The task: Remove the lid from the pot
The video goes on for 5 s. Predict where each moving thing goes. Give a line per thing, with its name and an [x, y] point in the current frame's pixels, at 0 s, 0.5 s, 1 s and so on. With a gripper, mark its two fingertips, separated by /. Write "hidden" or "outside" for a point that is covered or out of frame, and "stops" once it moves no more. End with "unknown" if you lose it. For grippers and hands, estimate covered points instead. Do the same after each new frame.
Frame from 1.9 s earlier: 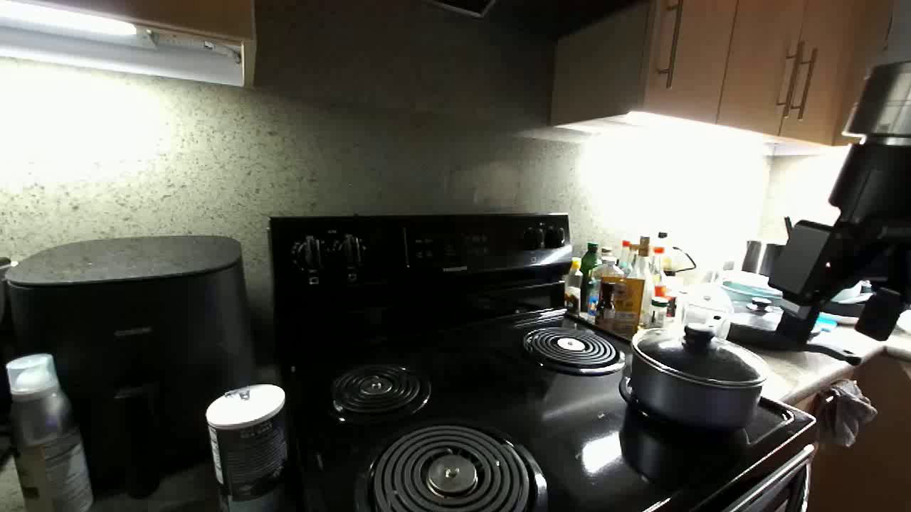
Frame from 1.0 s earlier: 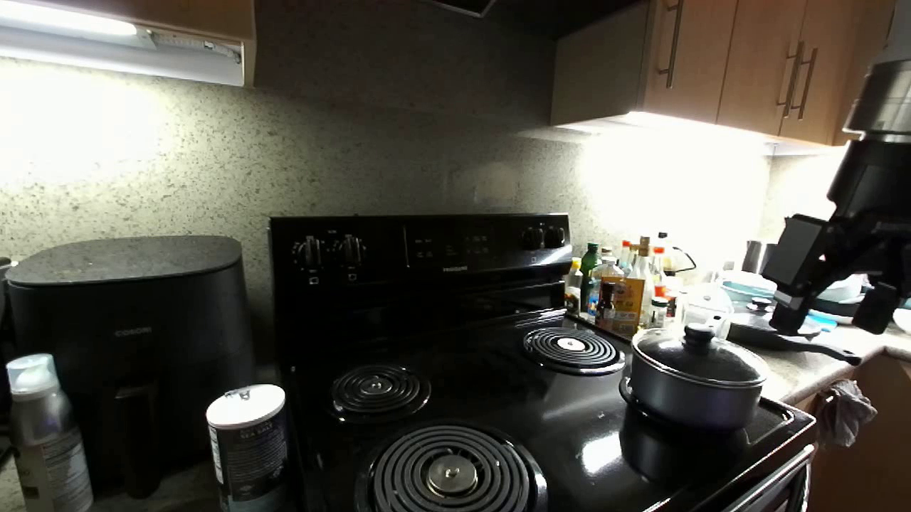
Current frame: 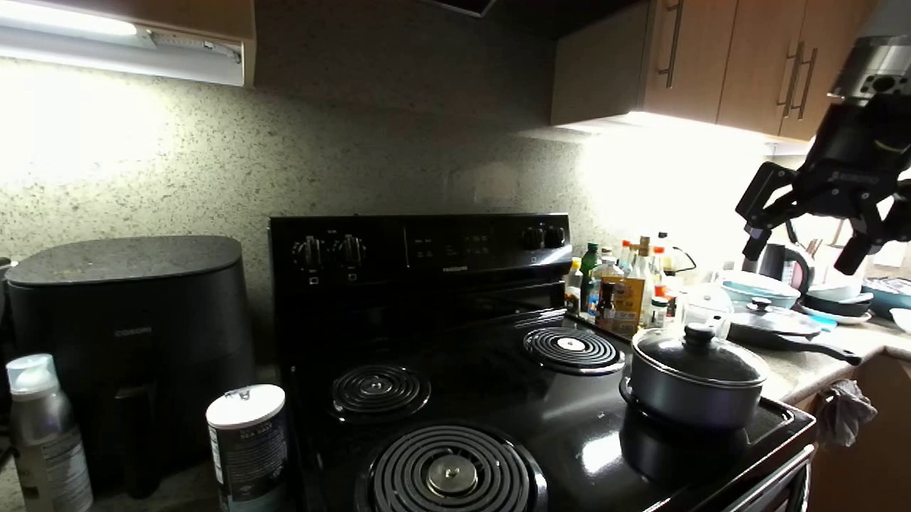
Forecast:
gripper: [841, 271]/[754, 259] [827, 290]/[741, 277] [808, 307]/[725, 294] [808, 310]/[725, 296] [800, 326]/[721, 311] [799, 326]/[720, 310] [748, 311]/[682, 293] [727, 309]/[667, 291] [736, 315]/[675, 297] [745, 328]/[680, 315] [739, 328]/[675, 316]

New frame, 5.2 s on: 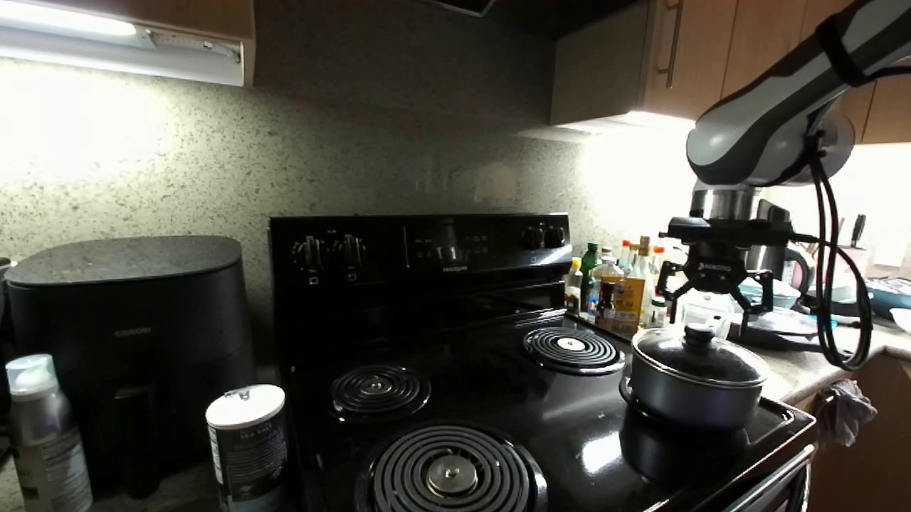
glass pot lid with black knob: [699, 356] [701, 357] [700, 357] [699, 356] [697, 356] [698, 356] [702, 357] [702, 354] [706, 340] [698, 330] [681, 326]
gripper: [741, 336]/[677, 324] [735, 354]/[677, 344] [726, 351]/[677, 342] [735, 348]/[672, 338] [736, 344]/[673, 333] [733, 345]/[676, 336] [717, 345]/[685, 339] [717, 345]/[685, 339] [725, 325]/[691, 317] [722, 323]/[689, 315] [698, 316]/[665, 309]

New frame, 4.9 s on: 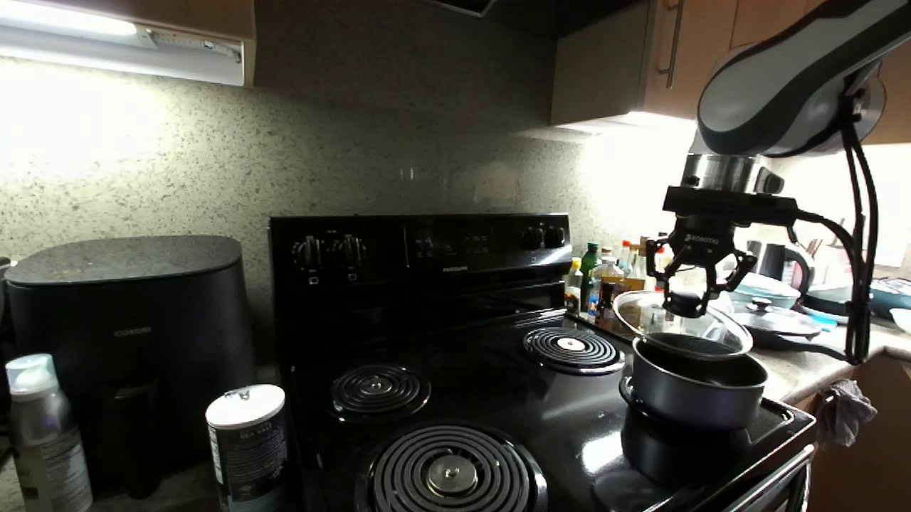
glass pot lid with black knob: [682, 323] [677, 343] [669, 348] [643, 375] [624, 403] [620, 406] [596, 418] [586, 423] [581, 420] [574, 414] [567, 407]
gripper: [700, 313]/[667, 305] [694, 330]/[660, 325] [685, 336]/[652, 332] [657, 355]/[624, 359] [636, 379]/[605, 388] [633, 384]/[603, 393] [608, 398]/[580, 408] [597, 401]/[570, 410] [594, 402]/[567, 410] [584, 390]/[558, 397] [579, 383]/[554, 389]

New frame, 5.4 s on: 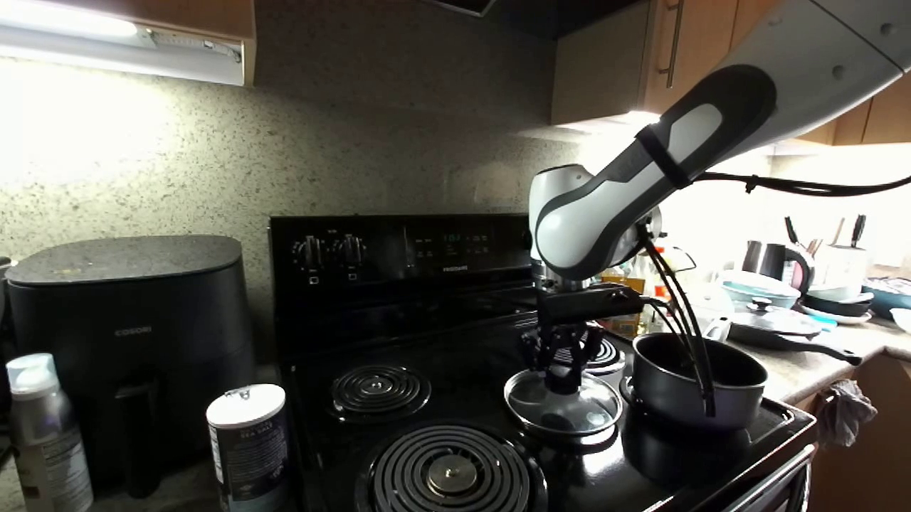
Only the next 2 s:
gripper: [575, 384]/[550, 388] [572, 383]/[545, 386] [582, 374]/[535, 382] [571, 328]/[520, 340] [573, 331]/[522, 343]

